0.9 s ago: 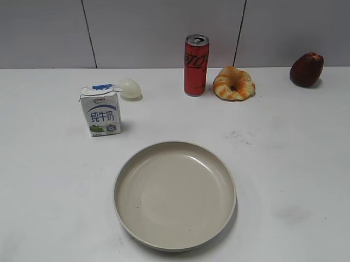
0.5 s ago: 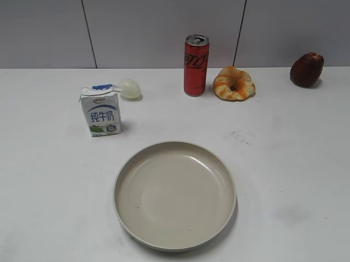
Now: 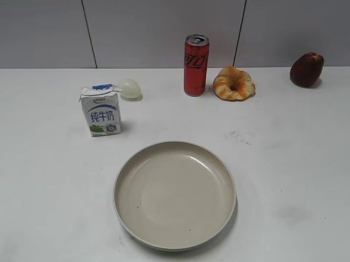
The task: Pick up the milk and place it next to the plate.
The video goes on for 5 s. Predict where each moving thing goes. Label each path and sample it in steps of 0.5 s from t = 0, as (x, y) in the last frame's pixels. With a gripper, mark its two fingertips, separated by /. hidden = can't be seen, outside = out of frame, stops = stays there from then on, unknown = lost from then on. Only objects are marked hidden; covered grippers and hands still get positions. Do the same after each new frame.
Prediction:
white and blue milk carton: (102, 110) (102, 110) (102, 110) (102, 110) (102, 110) (102, 110) (114, 94) (133, 69) (161, 73) (164, 102) (165, 119)
robot's left gripper: outside outside outside (48, 41)/(57, 61) (100, 79)/(102, 97) (103, 103)/(104, 117) (103, 107)/(104, 117) (107, 47)/(108, 58) (164, 73)/(164, 86) (168, 110)/(169, 121) (166, 116)/(169, 131)

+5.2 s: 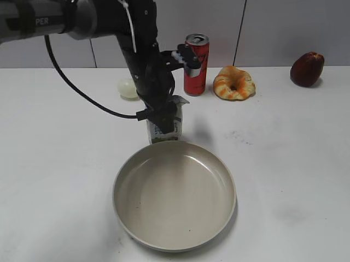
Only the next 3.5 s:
robot's left gripper: (164, 111)/(168, 130) (86, 14)/(104, 37) outside outside outside stops

